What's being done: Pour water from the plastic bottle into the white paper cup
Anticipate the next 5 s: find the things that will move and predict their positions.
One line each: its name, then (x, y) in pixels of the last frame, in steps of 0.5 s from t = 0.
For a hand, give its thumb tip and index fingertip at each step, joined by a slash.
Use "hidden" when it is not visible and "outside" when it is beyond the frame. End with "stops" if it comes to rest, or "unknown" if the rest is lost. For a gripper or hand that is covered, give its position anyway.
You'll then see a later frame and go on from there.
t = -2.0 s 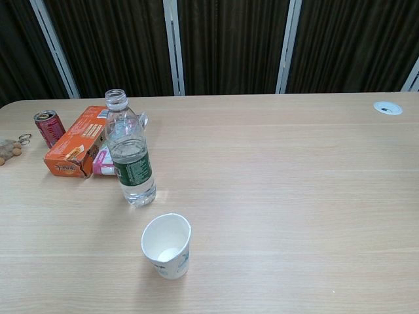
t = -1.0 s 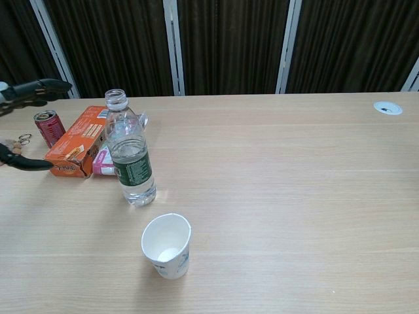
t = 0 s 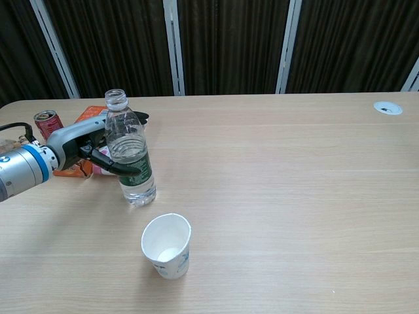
clear plastic water bottle with green label: (130, 152) (132, 152) (135, 150) (119, 134) (92, 154) (97, 169) (112, 174) (122, 171) (123, 167) (125, 168) (127, 168)
five-fingered robot hand: (141, 172)/(149, 116) (151, 173)/(160, 127) (153, 160)/(160, 149) (137, 151)/(145, 139) (107, 177)/(120, 152) (107, 194)/(124, 164) (116, 200)/(141, 163) (122, 196)/(151, 160) (119, 191)/(152, 156) (118, 189)/(153, 154) (119, 187)/(156, 153)

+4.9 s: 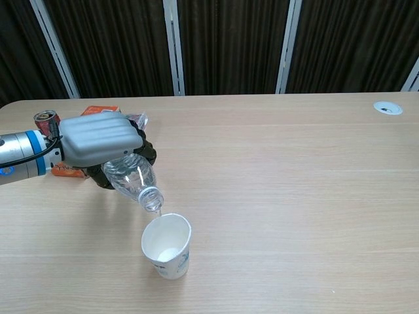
clear plastic water bottle with green label: (127, 168) (129, 167) (129, 164) (129, 161) (127, 155) (128, 138) (133, 146) (139, 155) (137, 162) stops
five-fingered robot hand: (119, 188)/(156, 154) (120, 184)/(158, 151) (120, 183)/(159, 149) (123, 182)/(157, 147) (138, 177)/(153, 142) (148, 154)/(154, 140) (152, 158)/(159, 146) (156, 167)/(163, 149) (143, 171)/(154, 125) (86, 163)/(106, 96) outside

